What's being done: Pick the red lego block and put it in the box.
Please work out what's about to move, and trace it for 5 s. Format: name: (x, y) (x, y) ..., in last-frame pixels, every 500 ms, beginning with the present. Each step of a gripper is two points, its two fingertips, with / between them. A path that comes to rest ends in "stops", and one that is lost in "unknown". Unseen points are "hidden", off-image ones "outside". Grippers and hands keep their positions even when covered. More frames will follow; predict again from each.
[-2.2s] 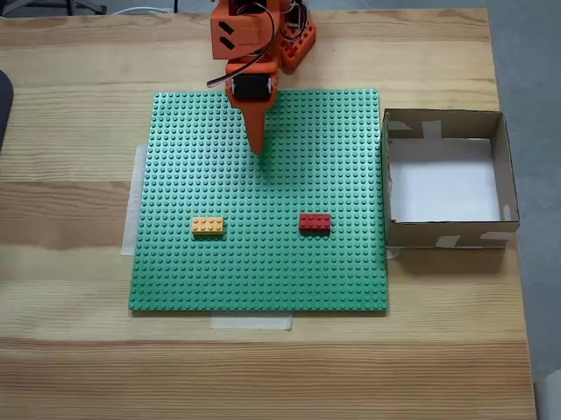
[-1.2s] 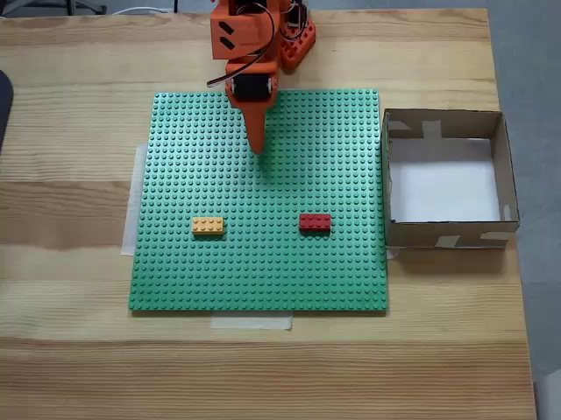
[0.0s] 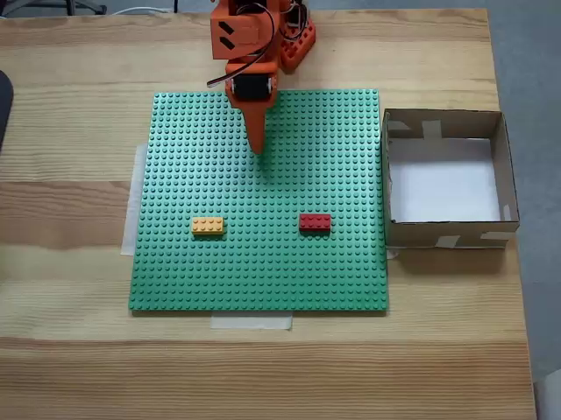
orange robot gripper: (258, 150)/(257, 154) (258, 150)/(257, 154) (258, 150)/(257, 154) (259, 150)/(258, 154) (260, 150)/(260, 153) (262, 144)/(262, 148) (265, 138)/(265, 141) (270, 146)/(271, 153) (283, 163)/(286, 176) (295, 179)/(298, 199) (302, 196)/(306, 220)

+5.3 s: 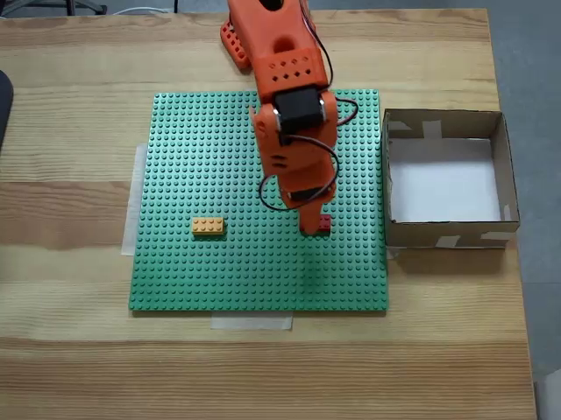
red lego block: (315, 222) (315, 222) (315, 222) (315, 222) (315, 221) (315, 219) (312, 207) (325, 162) (371, 98) (419, 114) (442, 144)
orange robot gripper: (307, 206)/(311, 233) (309, 211)/(314, 242) (316, 212)/(322, 243) (314, 212)/(321, 248) (313, 212)/(319, 246) (312, 211)/(316, 234) (307, 201)/(311, 218) (319, 158)/(323, 176) (365, 93)/(373, 110) (414, 108)/(425, 123) (437, 140)/(449, 154)

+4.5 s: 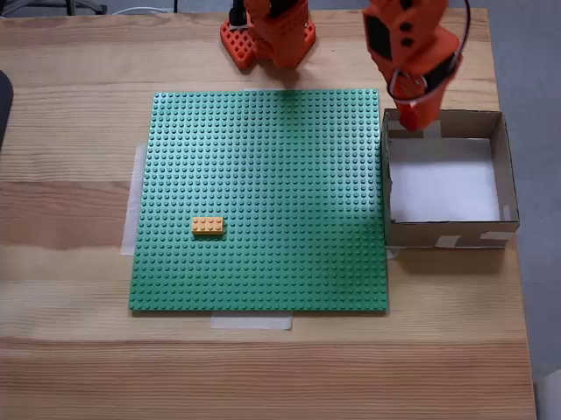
red lego block: (419, 114) (442, 144) (436, 170) (443, 182) stops
orange robot gripper: (414, 108)/(425, 123) (437, 140)/(449, 154) (433, 167)/(444, 181) (438, 176)/(452, 190) (443, 175)/(460, 190) (445, 168)/(471, 185) (403, 133)/(422, 148) (350, 116)/(359, 127) (303, 120)/(307, 128) (256, 124)/(256, 129) (249, 147)/(248, 151)

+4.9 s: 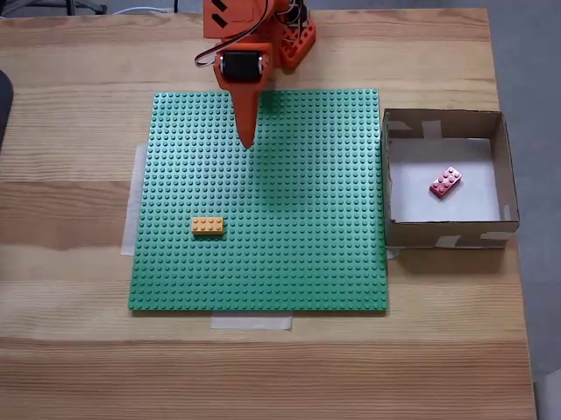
orange robot gripper: (248, 144)/(247, 148) (251, 157)/(250, 161) stops

